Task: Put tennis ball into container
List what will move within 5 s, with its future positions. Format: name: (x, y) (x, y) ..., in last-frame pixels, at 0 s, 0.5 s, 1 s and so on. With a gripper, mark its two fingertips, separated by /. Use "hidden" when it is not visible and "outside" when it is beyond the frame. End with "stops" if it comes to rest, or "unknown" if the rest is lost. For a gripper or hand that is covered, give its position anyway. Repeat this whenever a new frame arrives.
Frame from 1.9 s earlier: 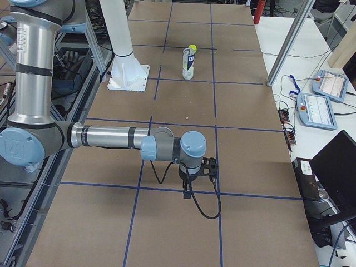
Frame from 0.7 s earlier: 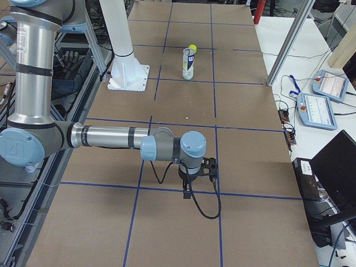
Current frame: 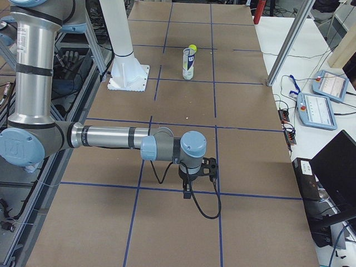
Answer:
yellow tennis ball: (192, 49) (192, 49) (192, 49) (192, 49) (192, 49) (192, 47) (192, 44) (192, 38) (194, 28) (192, 34) (191, 40)
right gripper: outside outside (197, 41)/(196, 37) (196, 44)/(195, 40) (194, 49)/(193, 45) (193, 50)/(192, 46) (192, 47)/(192, 43) (193, 42)/(192, 38) (194, 32)/(193, 28) (193, 39)/(191, 34) (192, 45)/(189, 40)

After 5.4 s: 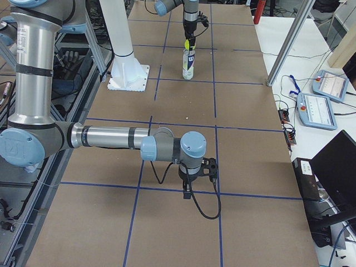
yellow tennis ball: (190, 45) (189, 53) stops
right gripper: (191, 50)/(188, 45) (192, 49)/(188, 42) (199, 36)/(195, 30) (207, 22)/(203, 16) (213, 9)/(210, 4) outside outside outside outside outside outside

